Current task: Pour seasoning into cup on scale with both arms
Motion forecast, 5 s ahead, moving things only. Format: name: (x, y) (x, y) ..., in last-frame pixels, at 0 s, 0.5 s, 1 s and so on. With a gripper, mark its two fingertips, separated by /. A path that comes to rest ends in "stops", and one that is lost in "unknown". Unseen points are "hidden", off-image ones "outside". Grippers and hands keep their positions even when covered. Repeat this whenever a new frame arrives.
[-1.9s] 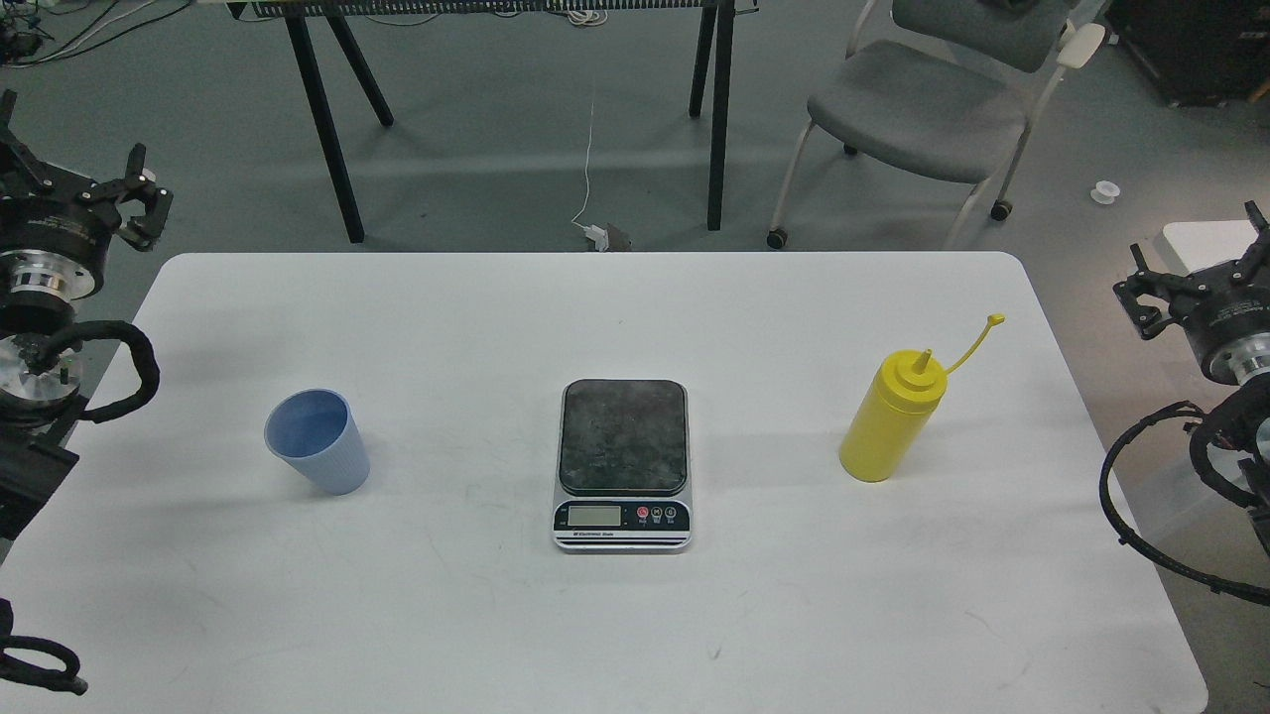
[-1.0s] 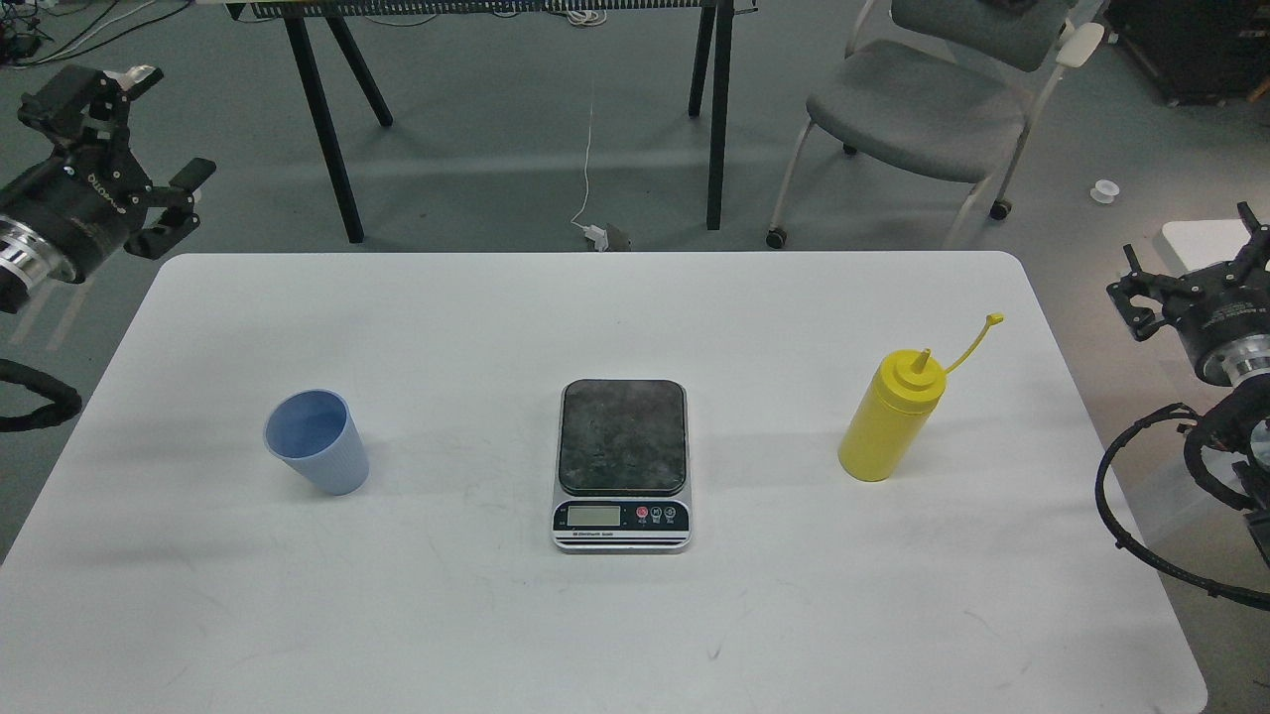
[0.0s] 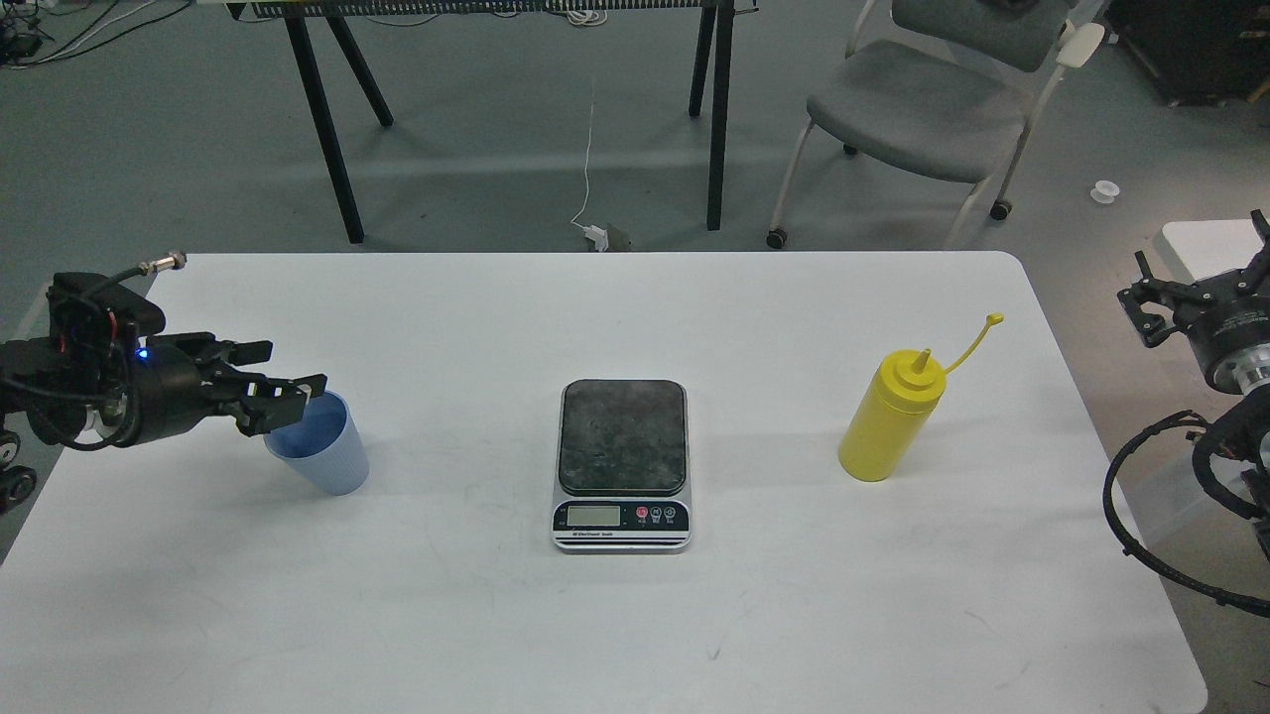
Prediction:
blue plastic cup: (317, 440) (319, 438) (343, 397) (478, 361) (605, 386) (614, 392) (624, 397) stops
robot's left gripper: (320, 389)/(275, 359) (304, 410)/(295, 404) (311, 410)/(311, 410) (462, 296)/(462, 296) (598, 359)/(597, 359) (614, 373)/(610, 368) (622, 386)/(599, 362) (649, 276)/(594, 256) outside/(478, 2) outside outside
robot's right gripper: (1255, 216)/(1148, 252) (1260, 218)/(1152, 253) (1262, 227)/(1154, 261) outside/(1167, 266) outside/(1207, 264) outside/(1206, 263) outside/(1206, 264) outside/(1214, 291) (1119, 377)/(1021, 405) (936, 437)/(852, 462) (947, 433)/(862, 451)

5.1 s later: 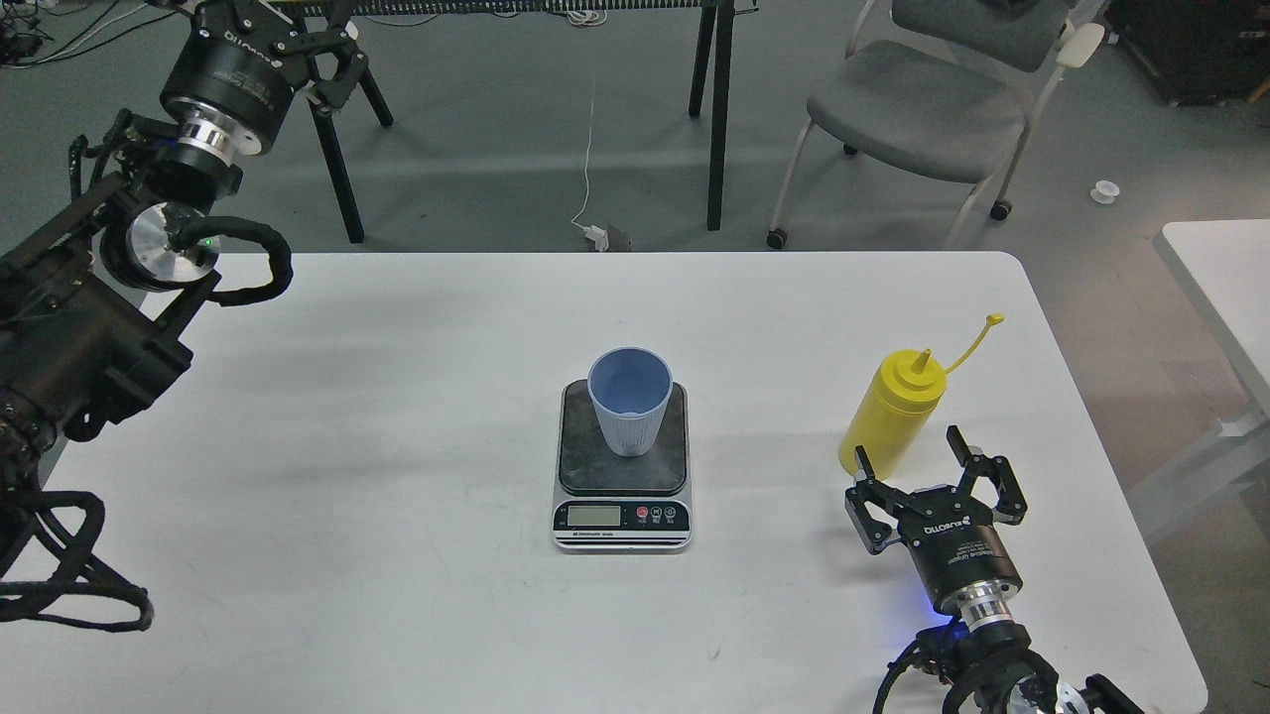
yellow squeeze bottle: (893, 415) (893, 415) (897, 405) (914, 383) (915, 203) (712, 176) (636, 197) (641, 213) (640, 203) (789, 151) (936, 276)
robot's left gripper: outside outside/(344, 1) outside/(322, 8) outside/(321, 9) outside outside outside outside/(297, 3) outside/(296, 3) outside/(308, 8) outside/(310, 11)
robot's right gripper: (951, 432)/(866, 449) (955, 422)/(871, 439) (941, 372)/(860, 388) (925, 352)/(883, 360) (931, 157)/(890, 184) (670, 154)/(676, 182) (575, 204)/(602, 202) (594, 248)/(620, 235) (578, 242)/(604, 232) (722, 125)/(725, 155) (931, 212)/(893, 236)

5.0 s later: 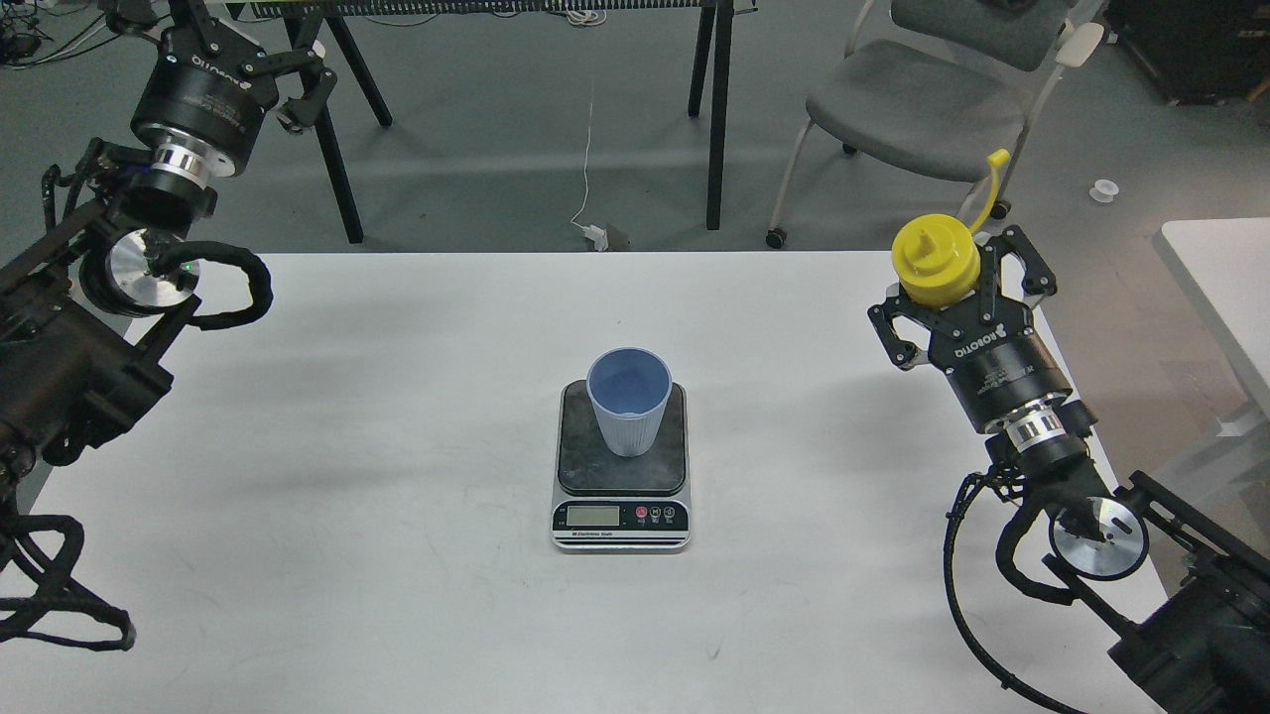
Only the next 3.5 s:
yellow squeeze bottle: (937, 272) (927, 365) (907, 408) (897, 414) (923, 430) stops
robot's left gripper: outside/(310, 10) outside/(330, 27) outside/(334, 29) outside/(335, 27) outside/(368, 25) outside/(356, 23) outside/(332, 22) (131, 95)/(235, 144)
robot's right gripper: (926, 207)/(889, 232) (937, 318)/(897, 327) (925, 363)/(870, 374) (940, 368)/(854, 383) (991, 400)/(901, 414) (1045, 449)/(952, 473) outside/(1158, 330) (1253, 172)/(1140, 205)

